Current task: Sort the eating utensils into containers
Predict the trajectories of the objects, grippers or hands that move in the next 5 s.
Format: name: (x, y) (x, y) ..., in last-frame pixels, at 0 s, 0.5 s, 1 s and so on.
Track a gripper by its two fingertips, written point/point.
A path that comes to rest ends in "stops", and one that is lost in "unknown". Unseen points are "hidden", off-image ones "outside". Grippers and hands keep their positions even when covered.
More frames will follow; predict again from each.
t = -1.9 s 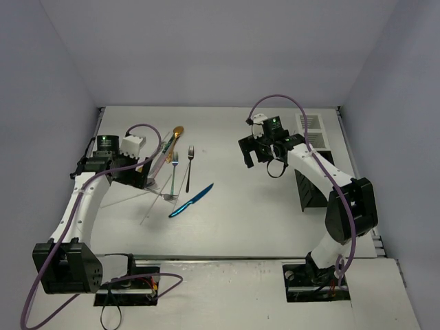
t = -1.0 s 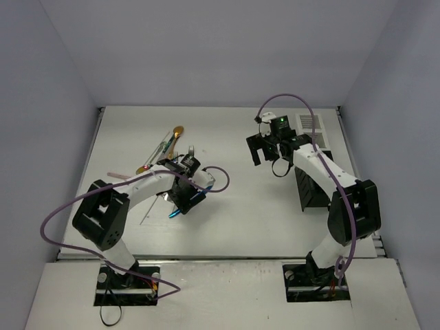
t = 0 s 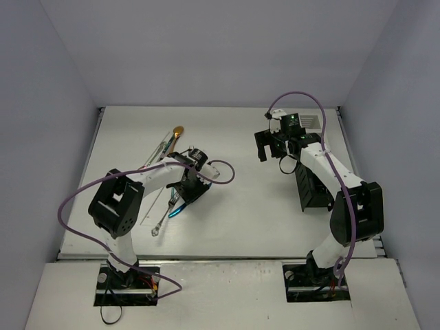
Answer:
blue knife: (191, 200) (191, 200) (191, 200) (195, 195) (199, 190) (198, 181) (195, 160) (195, 151) stops
ornate silver fork: (165, 214) (171, 218) (173, 218) (175, 216) (178, 214) stops
robot's left gripper: (182, 196)/(187, 202) (181, 190)/(187, 196) (185, 205)/(187, 207) (186, 205)/(187, 206) (193, 200)/(193, 201) (194, 186)/(195, 187) (189, 161)/(190, 161) (191, 159)/(192, 159) stops
robot's right gripper: (260, 156)/(280, 150) (259, 156)/(280, 150) (259, 156)/(280, 150) (259, 156)/(280, 150) (259, 150)/(280, 144) (260, 135)/(283, 132) (252, 128)/(271, 128) (219, 141)/(233, 139) (203, 143)/(213, 141) (199, 146)/(203, 146) (199, 143)/(199, 143)

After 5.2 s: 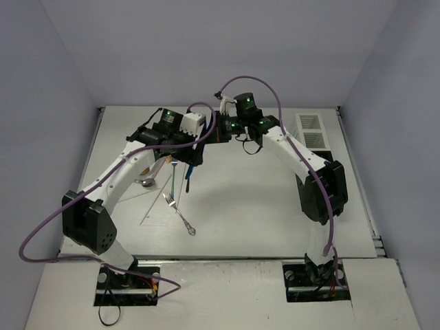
blue knife: (197, 150) (241, 119) (331, 77) (335, 90) (325, 101) (319, 109) (316, 114) stops
robot's left gripper: (188, 155)/(201, 161) (176, 152)/(194, 161) (164, 152)/(183, 161) (163, 155)/(182, 163) (161, 157)/(180, 166) (155, 161)/(175, 166) (149, 161)/(169, 166) (156, 162)/(163, 165) (158, 166)/(164, 169) (159, 167)/(164, 170) (160, 172)/(162, 172)
robot's right gripper: (199, 143)/(199, 143) (239, 117)/(239, 117) (330, 73)/(330, 73) (336, 90)/(336, 90) (328, 94)/(328, 94) (318, 105)/(318, 105) (312, 102)/(324, 105) (298, 96)/(313, 96) (300, 87)/(316, 87) (299, 91)/(314, 90) (297, 91)/(313, 90)

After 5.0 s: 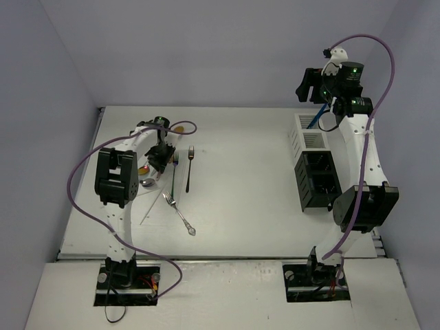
pink-handled knife: (165, 159) (164, 159) (161, 154) (160, 137) (177, 125) (200, 126) (202, 130) (207, 128) (255, 106) (319, 82) (324, 93)
robot's left gripper: (160, 172)/(162, 173) (159, 172)/(160, 172) (152, 169)/(153, 169) (150, 155)/(150, 155) (176, 145)/(176, 145) (191, 146)/(191, 147) (195, 150)/(195, 150) (190, 149)/(199, 153) (174, 141)/(194, 152) (167, 144)/(187, 154) (158, 146)/(179, 154)
robot's right gripper: (297, 91)/(313, 90) (293, 94)/(309, 93) (285, 96)/(300, 95) (272, 98)/(287, 98) (222, 119)/(237, 121) (206, 121)/(217, 122) (205, 121)/(211, 122) (204, 121)/(204, 121) (273, 92)/(273, 92) (324, 74)/(324, 74) (325, 86)/(325, 86)

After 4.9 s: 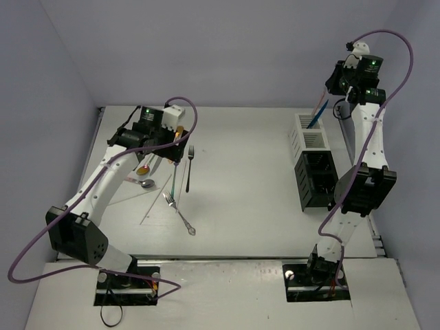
pink-handled knife: (325, 91) (319, 104) (316, 110) (315, 111) (315, 111) (315, 111) (315, 111) (315, 111) (315, 111) hidden (315, 111)
teal-handled knife: (162, 154) (162, 154) (162, 154) (162, 154) (161, 154) (161, 154) (161, 154) (162, 149) (163, 143) (173, 143) (188, 157)
robot's left gripper: (160, 146)/(181, 154) (146, 147)/(167, 153) (143, 155)/(160, 160) (158, 149)/(162, 151) (163, 151)/(167, 153) (162, 151)/(165, 152) (161, 151)/(164, 152) (164, 149)/(164, 149) (164, 145)/(164, 145) (175, 139)/(175, 139) (189, 154)/(190, 154)
robot's right gripper: (326, 83)/(326, 83) (319, 100)/(319, 100) (310, 107)/(321, 108) (313, 99)/(325, 100) (313, 96)/(327, 96) (312, 98)/(326, 98) (310, 99)/(324, 99) (307, 101)/(321, 100) (287, 104)/(302, 99) (265, 119)/(287, 101) (223, 160)/(225, 135)

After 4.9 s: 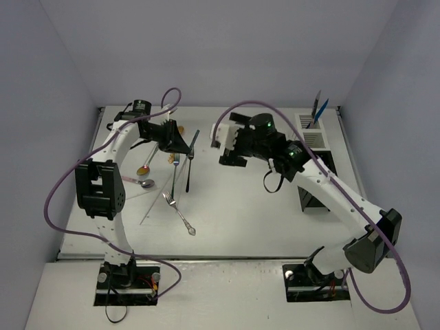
teal-handled knife: (188, 154) (188, 170) (195, 175) (197, 177) (197, 176) hidden (291, 98) (331, 87) (321, 103) (317, 112) (317, 112)
robot's left gripper: (189, 152)/(189, 152) (191, 164)/(192, 164) (197, 174)/(197, 174) (200, 177)/(200, 177) (194, 183)/(206, 178) (146, 147)/(162, 138) (137, 150)/(155, 142) (134, 148)/(153, 142) (131, 151)/(151, 147) (134, 158)/(154, 159) (131, 162)/(144, 169)
robot's right gripper: (229, 152)/(236, 126) (211, 171)/(205, 151) (203, 192)/(194, 178) (198, 194)/(194, 189) (193, 189)/(193, 189) (207, 160)/(207, 160) (301, 85)/(301, 85) (332, 81)/(332, 81) (325, 94)/(325, 94) (316, 101)/(325, 104) (305, 91)/(324, 91)

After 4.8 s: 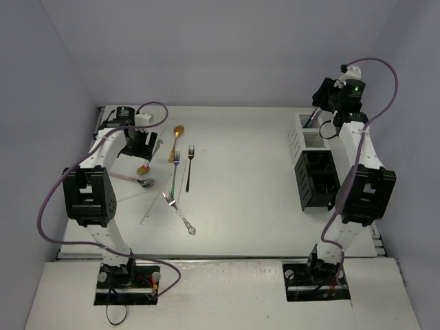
pink-handled spoon: (132, 179) (132, 179) (132, 179) (132, 178) (141, 156) (157, 138) (182, 136) (198, 134) (203, 135) (207, 135) (296, 114)
robot's left gripper: (135, 156)/(150, 159) (126, 169)/(133, 181) (135, 173)/(134, 183) (132, 179)/(132, 181) (132, 178)/(132, 179) (159, 141)/(159, 141) (191, 136)/(192, 136) (200, 137)/(200, 138) (205, 138)/(206, 138) (202, 133)/(213, 138) (188, 134)/(207, 144)
robot's right gripper: (314, 97)/(323, 99) (286, 104)/(309, 97) (286, 115)/(308, 108) (286, 116)/(308, 109) (286, 113)/(307, 107) (272, 88)/(292, 91) (220, 111)/(234, 113) (208, 121)/(221, 122) (205, 125)/(212, 126) (207, 123)/(208, 123) (301, 93)/(301, 93)

